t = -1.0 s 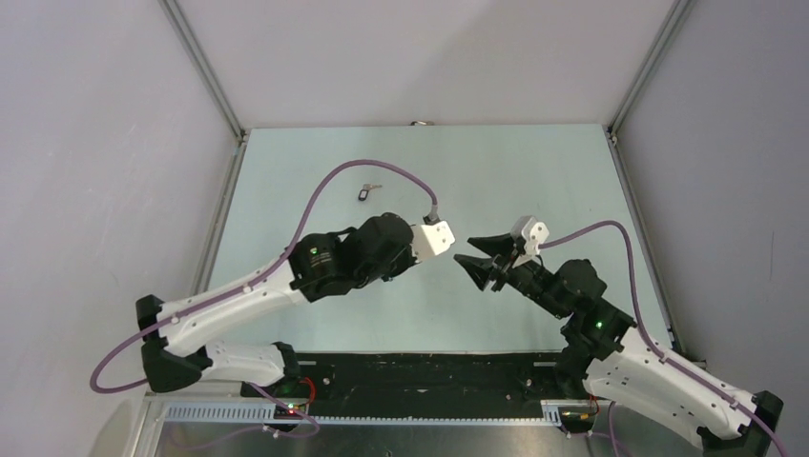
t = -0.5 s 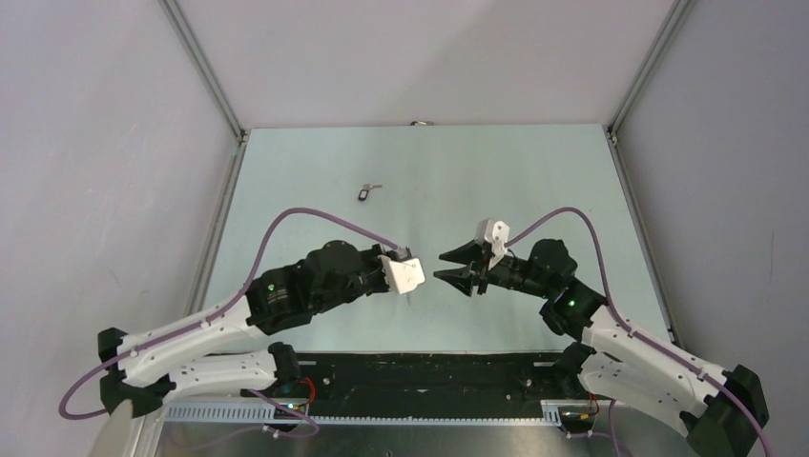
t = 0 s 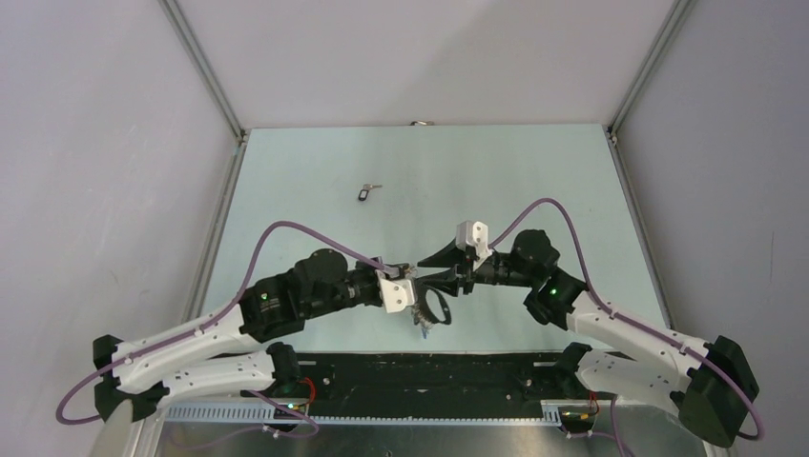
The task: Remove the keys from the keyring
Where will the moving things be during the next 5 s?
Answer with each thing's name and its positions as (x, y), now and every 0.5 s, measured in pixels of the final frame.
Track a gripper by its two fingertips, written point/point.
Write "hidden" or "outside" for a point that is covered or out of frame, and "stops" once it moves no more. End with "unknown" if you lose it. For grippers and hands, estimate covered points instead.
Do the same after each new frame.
metal keyring plate with tagged keys: (429, 304) (414, 296) (419, 287) (428, 285) (425, 293) (428, 298) (422, 298) (420, 297) (425, 298) (413, 301) (408, 302)
robot's right gripper: (415, 278)/(417, 264) (407, 274)/(407, 273) (415, 271)/(415, 271) (428, 263)/(428, 263) (435, 267)/(437, 255) (428, 279)/(431, 262) (412, 283)/(413, 269) (410, 280)/(410, 280) (425, 269)/(425, 269) (431, 282)/(433, 267) (416, 279)/(418, 265)

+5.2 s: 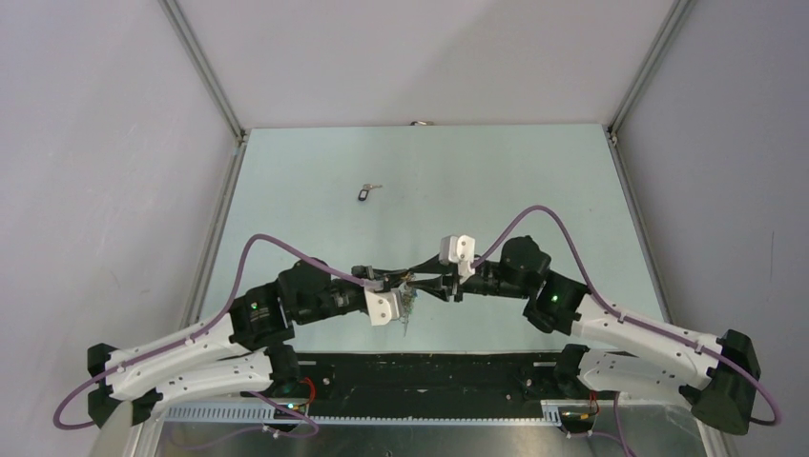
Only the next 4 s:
metal keyring plate with tagged keys: (407, 302) (416, 302) (425, 287) (406, 296) (443, 264) (464, 265) (476, 266) (484, 251) (454, 239)
robot's left gripper: (409, 274)/(409, 274) (405, 274)/(405, 274) (407, 267)/(407, 267) (406, 266)/(406, 266) (383, 221)/(383, 221) (366, 168)/(366, 168) (346, 176)/(377, 176) (324, 210)/(357, 208) (310, 211)/(344, 207)
robot's right gripper: (407, 282)/(408, 271) (406, 279)/(406, 279) (417, 261)/(417, 261) (408, 258)/(408, 258) (480, 232)/(480, 232) (485, 233)/(485, 233) (483, 228)/(483, 228) (486, 221)/(486, 221) (462, 166)/(495, 162)

